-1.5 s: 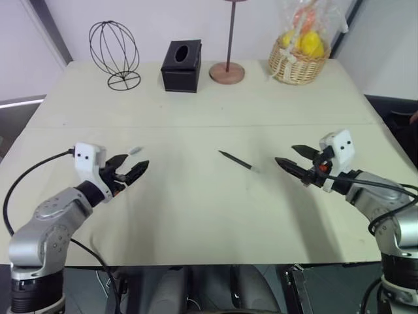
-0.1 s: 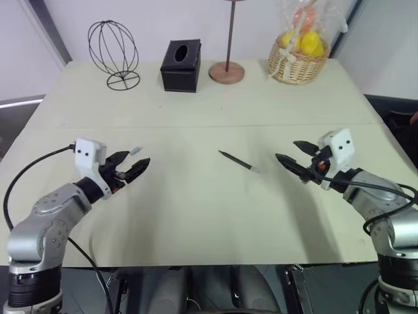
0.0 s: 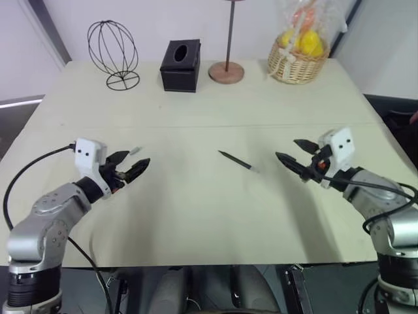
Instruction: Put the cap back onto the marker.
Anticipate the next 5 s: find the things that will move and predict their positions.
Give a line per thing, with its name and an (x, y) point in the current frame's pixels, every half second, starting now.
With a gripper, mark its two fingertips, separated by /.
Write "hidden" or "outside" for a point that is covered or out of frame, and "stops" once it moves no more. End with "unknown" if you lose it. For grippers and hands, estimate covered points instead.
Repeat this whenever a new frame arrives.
black marker: (239, 161) (239, 161) (239, 161) (239, 161) (239, 161) (238, 161) (240, 162) (241, 161) (228, 151) (224, 148) (225, 148)
left gripper: (129, 151)/(150, 158) (133, 149)/(151, 162) (137, 148)/(152, 166) (141, 142)/(156, 159) (144, 141)/(160, 158) (142, 141)/(158, 157) (132, 139)/(149, 154) (121, 135)/(140, 151) (102, 142)/(119, 159) (119, 145)/(135, 159) (127, 145)/(141, 156)
right gripper: (293, 141)/(275, 152) (271, 141)/(257, 156) (250, 141)/(240, 160) (246, 147)/(237, 163) (242, 154)/(234, 169) (242, 157)/(234, 170) (242, 159)/(237, 167) (241, 159)/(239, 163) (230, 149)/(228, 154) stops

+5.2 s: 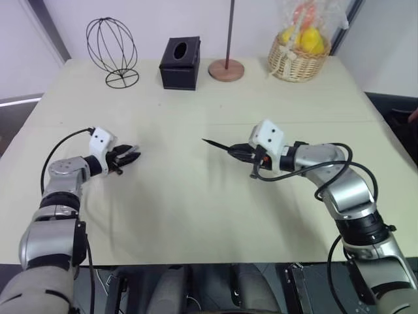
black marker: (227, 148) (228, 148) (235, 147) (239, 147) (232, 148) (228, 148) stops
translucent marker cap: (131, 150) (132, 151) (151, 138) (180, 133) (193, 140) (196, 142) (194, 143) (194, 144) (194, 143) stops
left gripper: (133, 147)/(141, 153) (135, 148)/(141, 152) (155, 136)/(157, 140) (184, 131)/(185, 136) (198, 138)/(198, 144) (200, 140)/(200, 146) (198, 141)/(198, 146) (198, 142)/(198, 148) (199, 141)/(198, 147) stops
right gripper: (229, 147)/(227, 152) (231, 146)/(229, 152) (238, 146)/(236, 151) (242, 145)/(240, 150) (235, 146)/(234, 151) stops

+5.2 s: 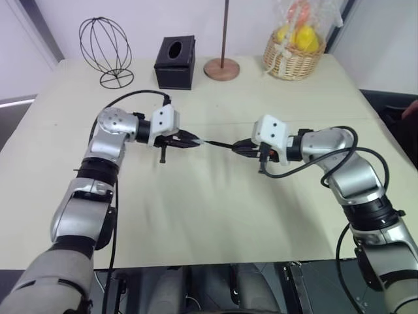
translucent marker cap: (196, 141) (196, 140) (199, 139) (197, 140) (197, 138) (199, 137) (197, 137) (197, 138) (200, 139) (204, 144) (205, 145)
left gripper: (200, 139)/(200, 145) (200, 137)/(200, 143) (202, 137)/(203, 143) (201, 138)/(202, 144) (201, 136)/(202, 142) (203, 135)/(203, 140) (201, 135)/(201, 141) (201, 137)/(201, 142) (203, 137)/(204, 143) (209, 142)/(208, 148) (210, 144)/(209, 149)

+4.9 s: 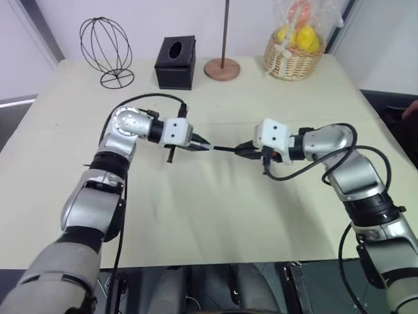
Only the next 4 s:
black marker: (231, 150) (231, 148) (233, 146) (232, 153) (229, 152) (229, 152) (260, 153) (291, 155) (296, 158)
translucent marker cap: (205, 146) (206, 143) (208, 141) (210, 148) (208, 147) (208, 147) (241, 144) (278, 141) (285, 144)
left gripper: (210, 145)/(209, 150) (211, 142)/(210, 147) (213, 139)/(213, 145) (215, 147)/(214, 152) (229, 147)/(226, 160) (232, 140)/(227, 160) (192, 131)/(196, 148) (155, 131)/(170, 142) (147, 138)/(166, 143)
right gripper: (235, 147)/(234, 152) (235, 147)/(234, 152) (238, 145)/(236, 150) (237, 152)/(236, 157) (234, 151)/(232, 156) (234, 150)/(232, 156) (264, 153)/(262, 157) (293, 155)/(289, 158) (293, 152)/(290, 154)

